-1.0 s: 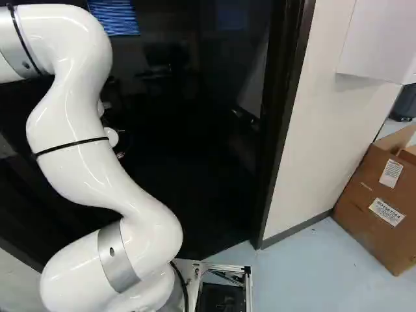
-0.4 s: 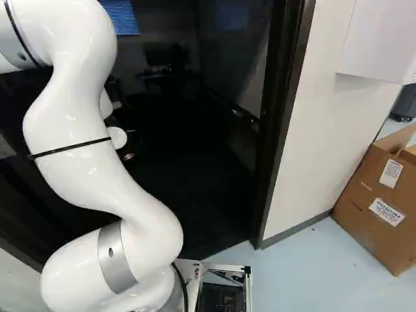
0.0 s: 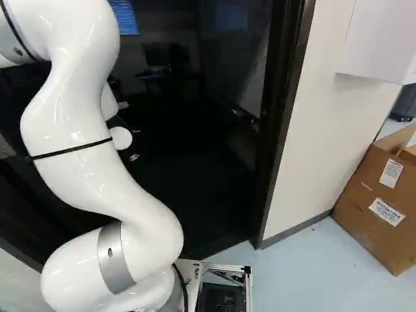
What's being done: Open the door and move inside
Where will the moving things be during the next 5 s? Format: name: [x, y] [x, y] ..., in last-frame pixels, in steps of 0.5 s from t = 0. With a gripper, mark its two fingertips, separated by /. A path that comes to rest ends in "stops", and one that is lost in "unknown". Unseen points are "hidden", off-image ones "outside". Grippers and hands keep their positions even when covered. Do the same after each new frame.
black robot gripper: [101, 120]/[128, 116] [108, 121]/[135, 117] [114, 122]/[143, 118] [131, 128]/[161, 124] [147, 134]/[180, 131] [162, 139]/[196, 138] [169, 144]/[204, 144] stops

